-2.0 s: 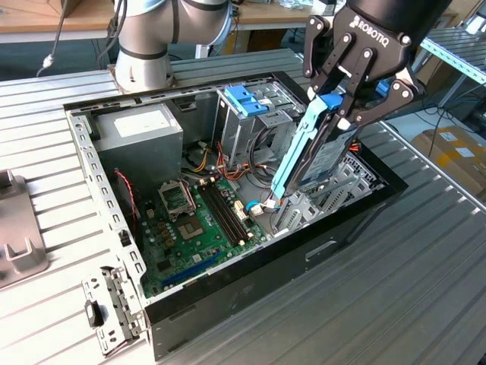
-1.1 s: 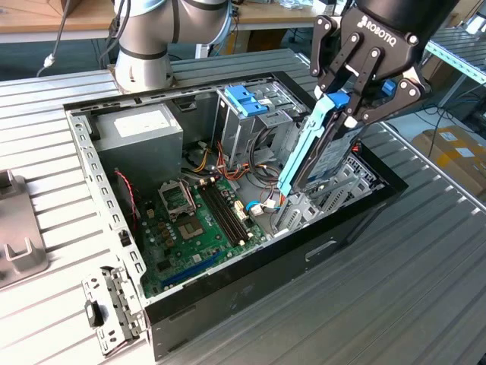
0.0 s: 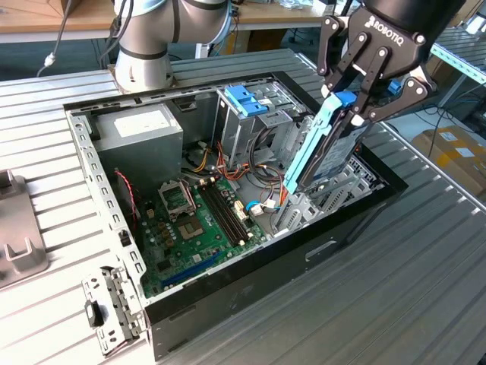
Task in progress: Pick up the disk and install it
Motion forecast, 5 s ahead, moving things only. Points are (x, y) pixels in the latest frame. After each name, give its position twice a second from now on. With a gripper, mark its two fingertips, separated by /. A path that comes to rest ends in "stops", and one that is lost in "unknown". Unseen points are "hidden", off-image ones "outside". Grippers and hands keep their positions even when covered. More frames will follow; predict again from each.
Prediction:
hard disk in blue caddy: (337, 138) (341, 137) (344, 136) (347, 135) (350, 134) (353, 133) (355, 133) (357, 133) (359, 132) (362, 132) (365, 131)
gripper: (327, 118)/(343, 133) (331, 117)/(346, 132) (334, 116)/(349, 131) (337, 116)/(352, 130) (340, 115)/(355, 129) (343, 114)/(358, 128) (345, 114)/(361, 128) (348, 114)/(363, 128) (350, 113)/(365, 127) (352, 113)/(368, 127) (356, 112)/(371, 126)

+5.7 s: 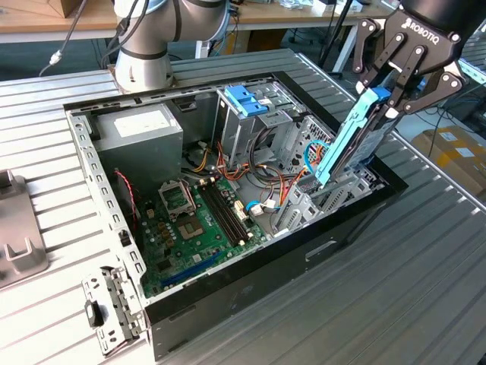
hard disk in blue caddy: (369, 131) (371, 130) (373, 130) (375, 129) (377, 129) (374, 130) (367, 133) (362, 135) (362, 135) (361, 135) (358, 137)
gripper: (360, 112)/(375, 125) (363, 111)/(379, 124) (366, 111)/(382, 124) (369, 110)/(384, 123) (370, 110)/(386, 123) (361, 113)/(377, 126) (354, 115)/(370, 128) (353, 116)/(369, 129) (353, 116)/(369, 129) (352, 116)/(367, 130) (348, 118)/(364, 132)

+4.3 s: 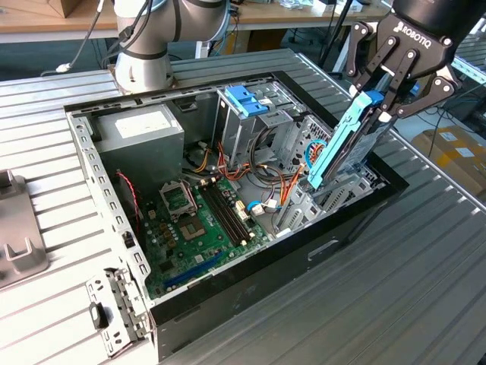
hard disk in blue caddy: (362, 135) (359, 136) (355, 138) (354, 138) (353, 138) stops
gripper: (353, 116)/(368, 129) (350, 117)/(365, 131) (347, 118)/(362, 132) (346, 120)/(361, 133) (344, 121)/(360, 135) (344, 122)/(359, 135) (343, 120)/(358, 133) (344, 120)/(358, 134) (343, 122)/(357, 135) stops

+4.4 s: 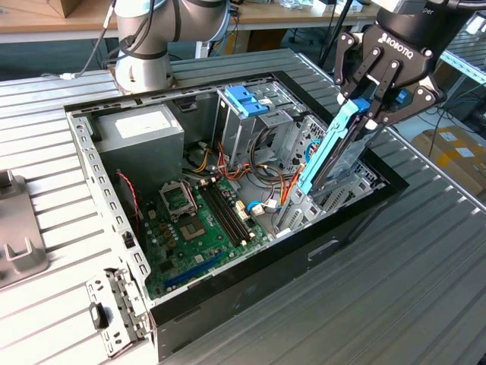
hard disk in blue caddy: (349, 141) (350, 140) (351, 138) (352, 137) (353, 136) (356, 135) (358, 135) (360, 135) (359, 138) (358, 141) (358, 144)
gripper: (342, 123)/(357, 137) (341, 125)/(356, 138) (341, 125)/(355, 138) (343, 121)/(358, 134) (348, 114)/(363, 128) (351, 114)/(366, 127) (351, 116)/(366, 129) (352, 116)/(367, 129) (356, 120)/(370, 133) (355, 127)/(369, 140) (354, 131)/(368, 144)

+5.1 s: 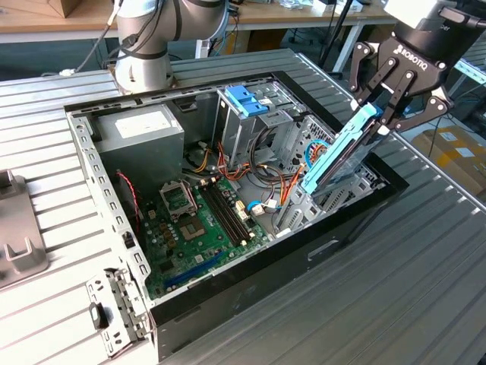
hard disk in blue caddy: (358, 144) (363, 139) (368, 133) (373, 127) (381, 115) (395, 94) (403, 81) (407, 80) (413, 79) (421, 78) (427, 77)
gripper: (354, 131)/(368, 144) (355, 129)/(369, 143) (364, 115)/(380, 128) (368, 109)/(384, 122) (377, 96)/(394, 109) (389, 76)/(407, 89) (401, 56)/(421, 70) (402, 56)/(422, 70) (408, 55)/(428, 69) (416, 53)/(436, 66) (424, 50)/(443, 63)

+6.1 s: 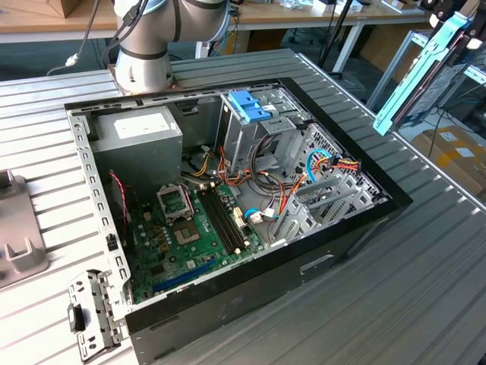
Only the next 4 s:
hard disk in blue caddy: (439, 74) (434, 78) (431, 87) (430, 100) (430, 108) (430, 117) (430, 125) (426, 132) (422, 138)
gripper: (434, 45)/(454, 57) (433, 50)/(451, 62) (423, 59)/(441, 72) (428, 72)/(446, 85) (431, 81)/(449, 95) (431, 91)/(449, 106) (428, 97)/(447, 112) (424, 102)/(443, 118) (419, 108)/(438, 124)

